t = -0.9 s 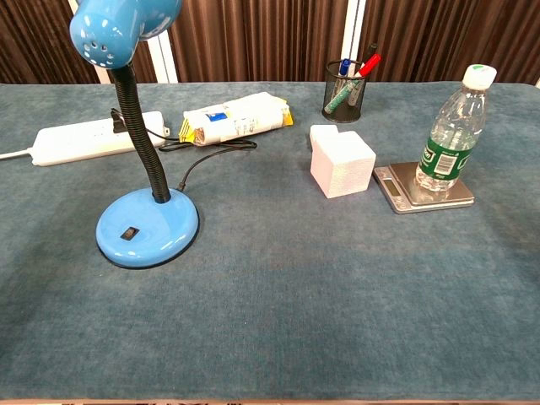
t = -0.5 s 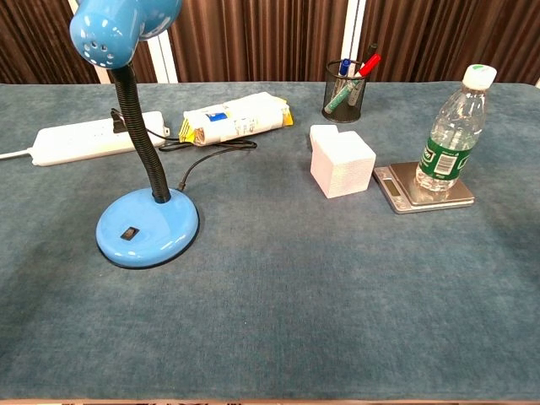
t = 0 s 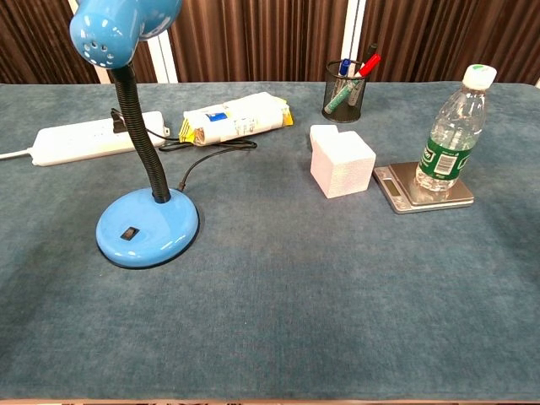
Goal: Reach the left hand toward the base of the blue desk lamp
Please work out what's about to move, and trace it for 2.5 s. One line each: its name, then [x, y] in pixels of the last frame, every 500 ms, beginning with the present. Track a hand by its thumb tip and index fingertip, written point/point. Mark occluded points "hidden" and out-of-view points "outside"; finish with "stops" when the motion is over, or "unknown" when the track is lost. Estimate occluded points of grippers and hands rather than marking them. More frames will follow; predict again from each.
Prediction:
left robot hand: outside outside [21, 248]/[84, 199] [53, 263]/[110, 217] [73, 271]/[130, 227] [75, 278]/[135, 231]

